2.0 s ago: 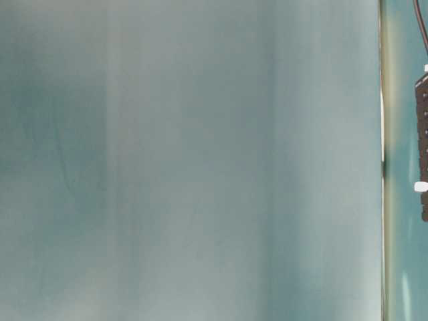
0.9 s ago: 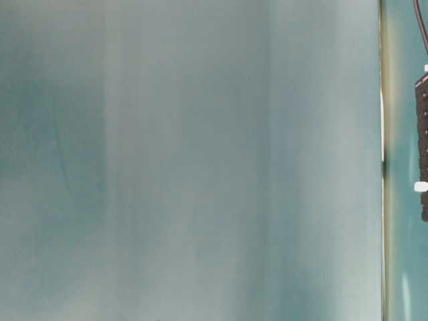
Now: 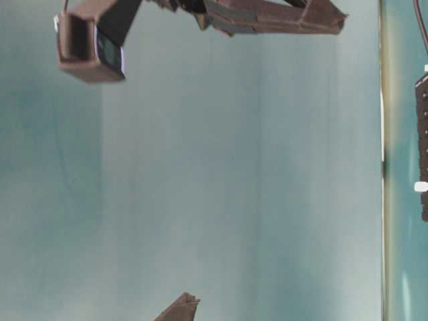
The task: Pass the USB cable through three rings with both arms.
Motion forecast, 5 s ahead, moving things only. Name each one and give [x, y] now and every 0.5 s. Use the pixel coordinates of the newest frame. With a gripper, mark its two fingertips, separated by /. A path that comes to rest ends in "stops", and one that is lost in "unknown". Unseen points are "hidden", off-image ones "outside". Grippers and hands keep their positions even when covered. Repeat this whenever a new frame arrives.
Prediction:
left gripper: [195, 298]/[187, 294] [197, 296]/[189, 292] [199, 296]/[191, 291] [203, 298]/[195, 293] [207, 299]/[199, 294] [205, 300]/[197, 295] [204, 300]/[196, 296] [204, 300]/[196, 296] [203, 302]/[195, 297] stops
right gripper: [346, 17]/[339, 29] [384, 17]/[356, 51] [427, 17]/[427, 34] [427, 23]/[427, 44] outside outside outside outside outside outside outside

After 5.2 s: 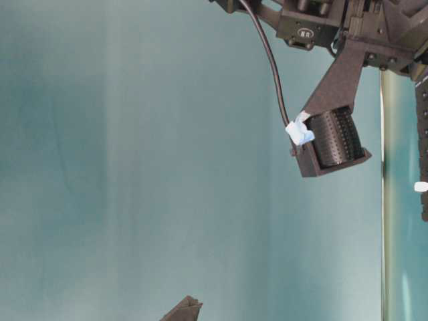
black USB cable: hidden hidden [393, 103] [296, 64] [232, 28] [224, 3] hidden hidden hidden hidden hidden
left gripper: [198, 301]/[190, 296] [196, 300]/[188, 296] [193, 300]/[185, 295] [190, 298]/[182, 294] [187, 296]/[179, 292] [188, 295]/[180, 290] [189, 291]/[181, 287] [190, 285]/[182, 281] [193, 282]/[185, 278] stops
right gripper: outside outside [416, 65]/[412, 73] [321, 34]/[317, 42] [269, 5]/[265, 13] outside outside outside outside outside outside

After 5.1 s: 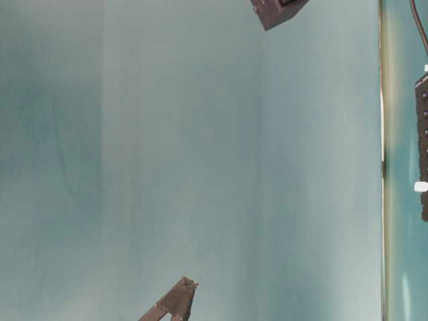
left gripper: [194, 282]/[186, 278] [198, 277]/[190, 272] [202, 271]/[194, 267] [211, 256]/[203, 252] [259, 206]/[252, 201] [298, 152]/[291, 147] [335, 80]/[328, 75] [408, 14]/[401, 13] outside outside outside

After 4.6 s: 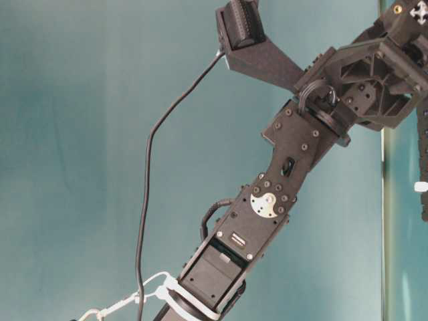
black USB cable: hidden hidden hidden hidden hidden [400, 9] [385, 14] [390, 20] [392, 23] [393, 24] [396, 23]
left gripper: outside outside outside outside outside [420, 0]/[415, 0] [403, 8]/[396, 5] [406, 20]/[399, 16] [406, 23]/[401, 20] [405, 25]/[401, 22] [407, 28]/[401, 23]
right gripper: outside outside outside outside outside outside [413, 0]/[409, 1] [416, 4]/[412, 10] [419, 6]/[414, 13] [422, 6]/[417, 13] [426, 6]/[421, 13]

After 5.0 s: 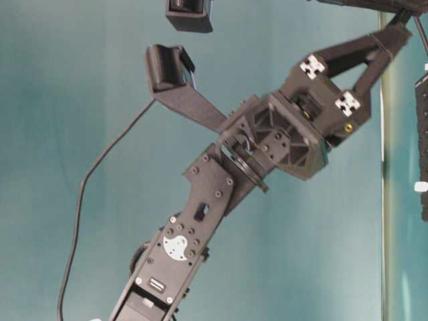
black USB cable: [396, 23] [418, 36] hidden hidden hidden hidden hidden hidden hidden hidden hidden
left gripper: [407, 28]/[401, 23] [382, 103]/[375, 98] [366, 165]/[346, 161] [354, 180]/[331, 174] [353, 193]/[331, 186] [354, 203]/[332, 195] [354, 203]/[332, 195] [359, 192]/[337, 186] [403, 153]/[379, 152] [427, 120]/[417, 115] [427, 108]/[427, 98]

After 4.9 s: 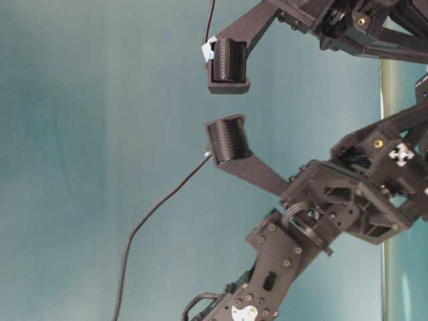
black USB cable: hidden hidden hidden [415, 147] [405, 126] [394, 125] [392, 128] [391, 130] [391, 130] [397, 132] [407, 136]
left gripper: [427, 110]/[427, 100] [427, 99]/[427, 91] [427, 105]/[427, 101] [427, 113]/[427, 111] [419, 120]/[414, 116] [414, 119]/[408, 115] [413, 119]/[407, 115] [413, 119]/[407, 115] [414, 120]/[408, 116] [405, 148]/[396, 143] [389, 193]/[375, 185]
right gripper: outside outside outside [427, 47]/[427, 60] [424, 78]/[399, 84] [427, 109]/[400, 110] [427, 111]/[414, 111] [427, 112]/[424, 113] [427, 112]/[427, 115] stops

